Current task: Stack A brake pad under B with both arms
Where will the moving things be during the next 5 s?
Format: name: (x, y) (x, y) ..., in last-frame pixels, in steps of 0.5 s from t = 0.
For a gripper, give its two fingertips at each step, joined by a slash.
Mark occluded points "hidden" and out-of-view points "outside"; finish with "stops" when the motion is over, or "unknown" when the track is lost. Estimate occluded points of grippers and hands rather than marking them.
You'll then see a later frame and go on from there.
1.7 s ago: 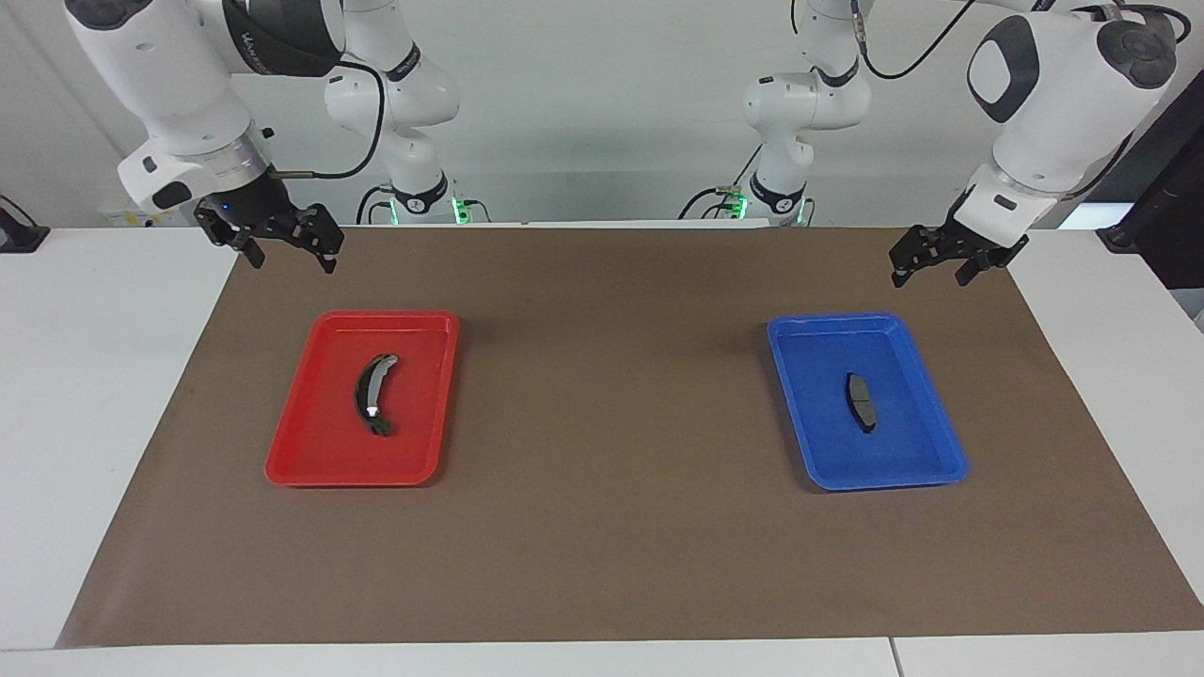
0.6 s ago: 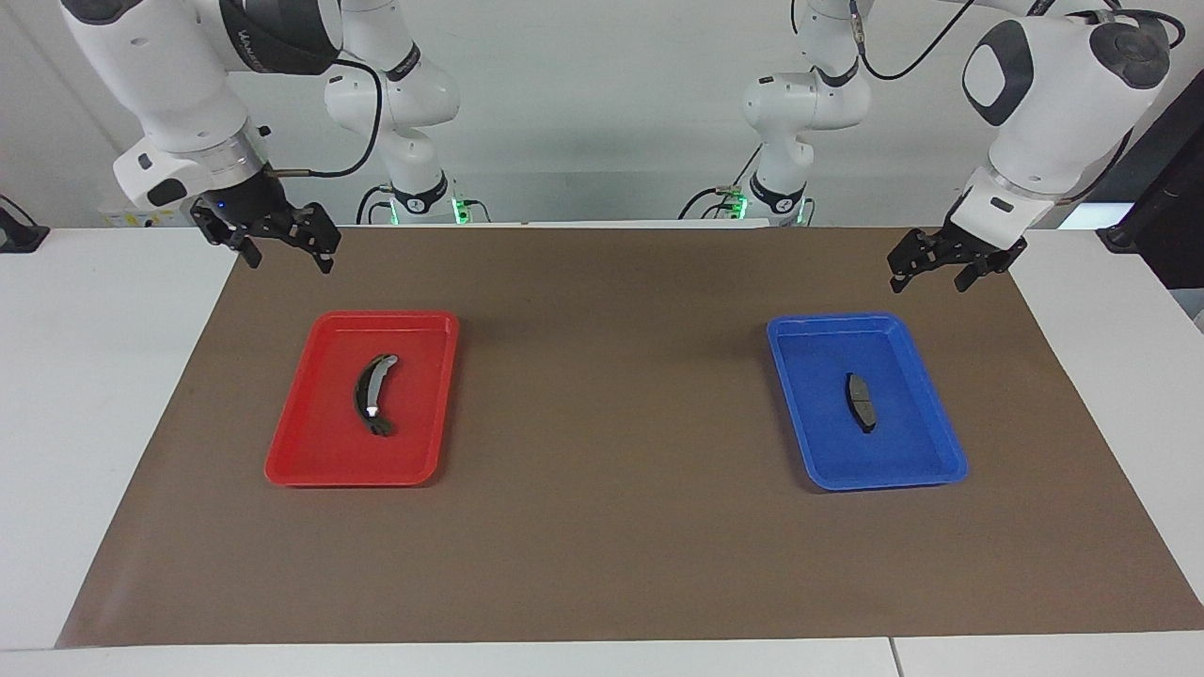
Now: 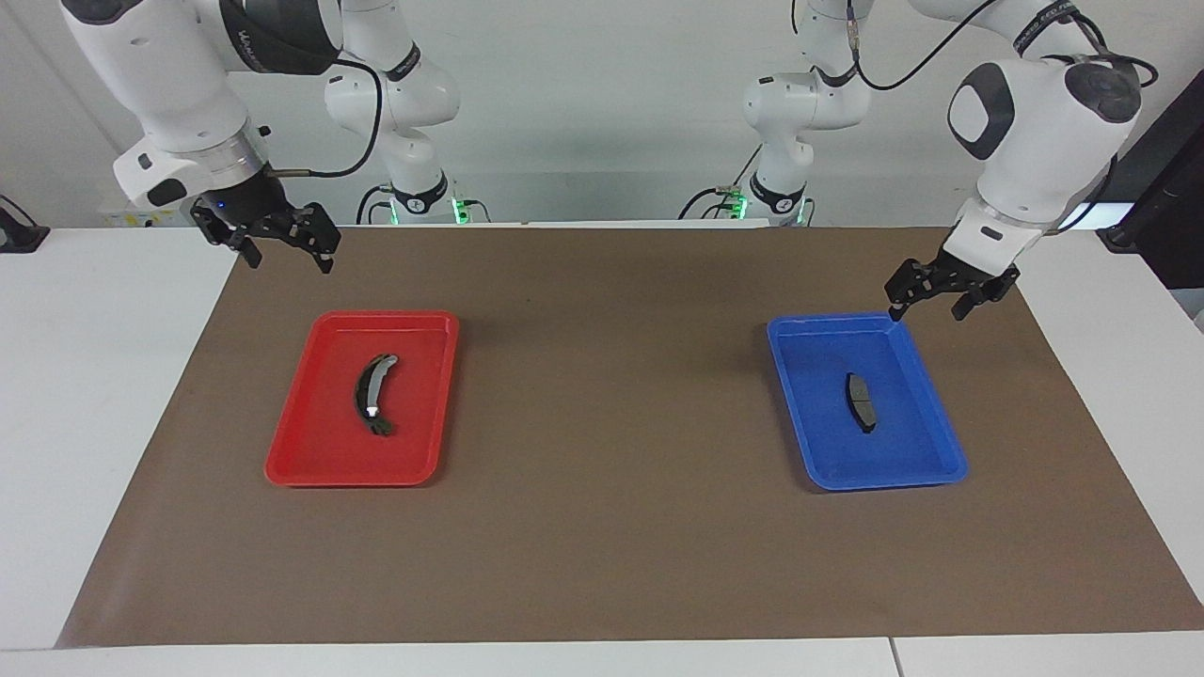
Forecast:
small dark brake pad: (862, 401) (862, 401) (862, 401) (863, 401) (867, 396) (783, 383) (678, 388) (634, 399) (621, 408) stops
long curved brake pad: (374, 393) (374, 393) (374, 393) (374, 393) (374, 393) (374, 393) (374, 393) (377, 393) (386, 391) (439, 389) (534, 396)
robot's left gripper: (901, 314)/(960, 313) (870, 368)/(921, 365) (848, 389)/(896, 387) (848, 398)/(884, 396) (860, 394)/(880, 393) (778, 377)/(800, 376) (665, 382)/(686, 382) (612, 397)/(633, 398) (613, 398)/(661, 398) (758, 361)/(811, 353) (879, 303)/(935, 295)
robot's right gripper: (257, 262)/(324, 268) (257, 262)/(324, 268) (257, 262)/(323, 268) (260, 283)/(326, 288) (315, 362)/(372, 362) (339, 390)/(391, 388) (340, 397)/(390, 392) (354, 399)/(383, 396) (362, 399)/(385, 396) (418, 387)/(443, 384) (525, 400)/(551, 397)

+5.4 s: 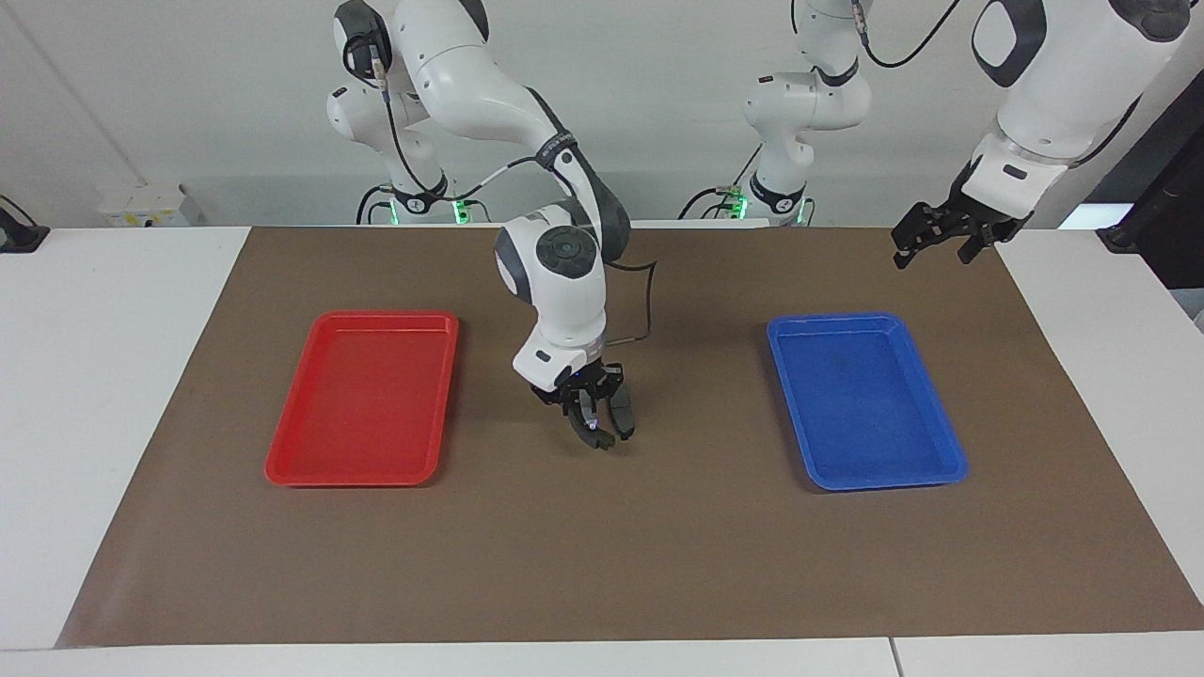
long curved brake pad: (589, 408) (615, 403) stops
robot's right gripper: (566, 412)/(590, 410) (595, 410)/(618, 406) (594, 414)/(617, 411) (594, 417)/(616, 413) (593, 417)/(616, 413) (594, 416)/(617, 413) (581, 413)/(632, 406) (445, 407)/(505, 411) (334, 347)/(393, 358) (283, 310)/(341, 319) (248, 274)/(308, 280)

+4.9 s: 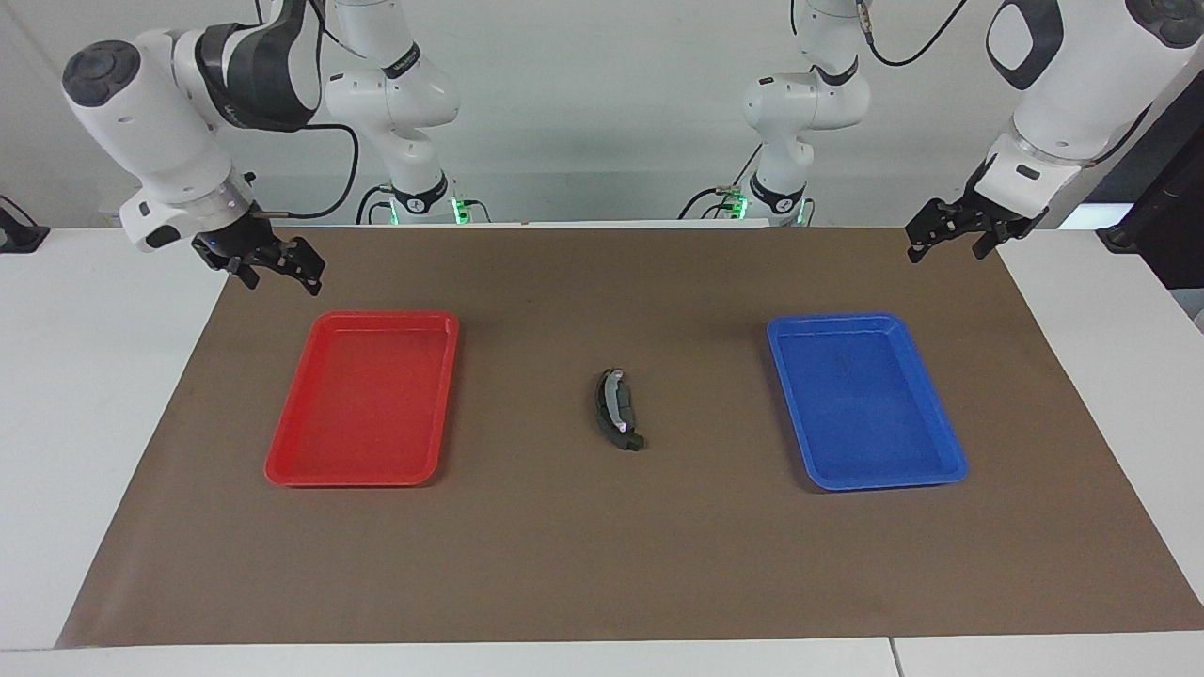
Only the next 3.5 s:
robot's right gripper: (254, 282)/(312, 288) (222, 237)/(289, 242) (232, 255)/(301, 258) (244, 258)/(314, 260) stops

